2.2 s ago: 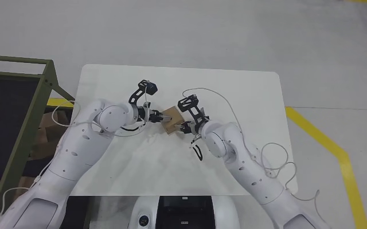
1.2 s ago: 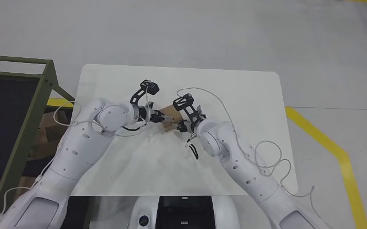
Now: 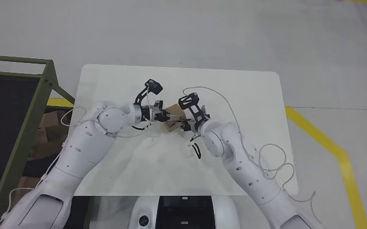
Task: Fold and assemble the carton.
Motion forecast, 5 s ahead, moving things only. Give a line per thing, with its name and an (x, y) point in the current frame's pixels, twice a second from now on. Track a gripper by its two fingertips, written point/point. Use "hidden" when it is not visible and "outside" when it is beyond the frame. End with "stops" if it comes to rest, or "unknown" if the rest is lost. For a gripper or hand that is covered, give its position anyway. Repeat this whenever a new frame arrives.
robot's left gripper: (162, 106)/(180, 119) (161, 106)/(180, 119) (150, 102)/(170, 114) (154, 105)/(174, 117) (156, 107)/(176, 119) (157, 108)/(177, 119) (157, 107)/(176, 118) (160, 108)/(178, 119) (157, 105)/(176, 115) (156, 103)/(172, 111) (165, 106)/(180, 117)
robot's right gripper: (174, 124)/(202, 111) (178, 125)/(207, 112) (180, 124)/(209, 112) (178, 126)/(207, 113) (177, 125)/(205, 112) (177, 124)/(205, 112) (176, 124)/(204, 112) (176, 122)/(204, 110) (176, 122)/(204, 110) (177, 121)/(206, 110) (189, 121)/(218, 112)

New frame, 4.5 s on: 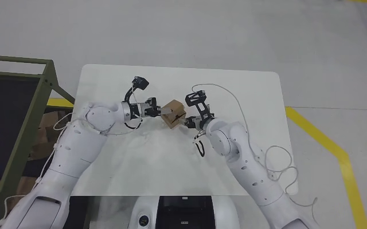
robot's left gripper: (156, 103)/(172, 111) (165, 106)/(180, 117) (159, 103)/(175, 114) (156, 104)/(174, 114) (159, 106)/(177, 116) (156, 104)/(175, 114) (162, 105)/(175, 111) (165, 105)/(175, 110) stops
robot's right gripper: (177, 121)/(206, 110) (189, 121)/(218, 112) (192, 124)/(220, 117) (190, 117)/(217, 112) (187, 111)/(213, 107) (187, 109)/(213, 104) (185, 113)/(212, 106) (182, 116)/(209, 108) stops

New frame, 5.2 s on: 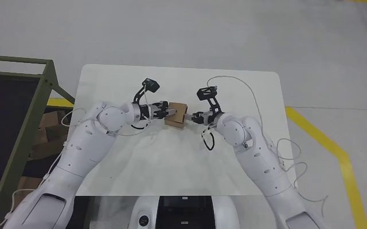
robot's left gripper: (167, 107)/(177, 112) (168, 108)/(177, 113) (168, 108)/(177, 113) (168, 108)/(177, 113) (168, 108)/(177, 113) (168, 108)/(177, 113) (168, 108)/(177, 113) (162, 103)/(175, 109) (147, 102)/(166, 111) (145, 100)/(162, 113) (145, 100)/(162, 113)
robot's right gripper: (183, 116)/(209, 109) (184, 117)/(210, 110) (184, 116)/(210, 110) (182, 117)/(208, 109) (181, 119)/(207, 111) (183, 113)/(210, 106) (183, 113)/(209, 108) (180, 114)/(206, 106) (174, 116)/(201, 107) (175, 124)/(195, 106) (178, 123)/(199, 104)

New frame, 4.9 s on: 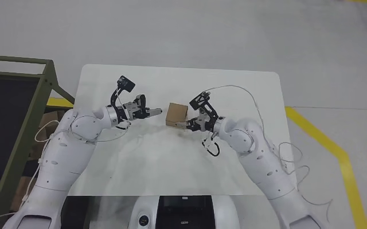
robot's left gripper: (145, 100)/(162, 113) (147, 100)/(162, 112) (150, 99)/(166, 110) (150, 99)/(166, 110) (158, 106)/(172, 114) (167, 107)/(180, 113) (170, 107)/(182, 114) (169, 106)/(182, 112) (172, 105)/(185, 111) stops
robot's right gripper: (176, 125)/(197, 108) (189, 141)/(197, 109) (190, 141)/(197, 109) (189, 137)/(195, 106) (183, 134)/(188, 103) (179, 136)/(183, 106) (177, 135)/(182, 105) (182, 131)/(188, 102) stops

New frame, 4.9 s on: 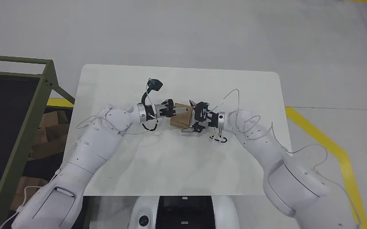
brown cardboard carton: (181, 116) (180, 116) (179, 116) (179, 115) (180, 114) (180, 110) (179, 102) (180, 91) (183, 81) (188, 78) (197, 67)
robot's left gripper: (173, 105)/(187, 110) (173, 105)/(186, 111) (173, 105)/(186, 111) (173, 105)/(187, 111) (164, 97)/(177, 102) (152, 96)/(164, 100) (146, 96)/(158, 99) stops
robot's right gripper: (182, 133)/(187, 104) (181, 134)/(186, 105) (180, 131)/(185, 106) (180, 129)/(184, 108) (181, 127)/(186, 106) (180, 124)/(184, 102) (179, 120)/(183, 96) (179, 107)/(186, 81) (184, 96)/(193, 67) (183, 99)/(194, 67) (202, 106)/(214, 61)

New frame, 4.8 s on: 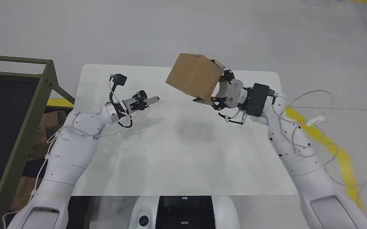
brown cardboard carton: (194, 77) (201, 53) (208, 28) (190, 36) (206, 34) (227, 30) (234, 32) (224, 55) (201, 93) (187, 117) (185, 118)
robot's right gripper: (194, 102)/(205, 63) (224, 86)/(242, 33) (223, 57)/outside (176, 70)/(204, 25) (192, 61)/(237, 19) (209, 61)/(261, 14) (230, 69)/(275, 15) (213, 78)/(237, 36) (204, 113)/(211, 85) (187, 134)/(189, 111) (184, 132)/(188, 111)

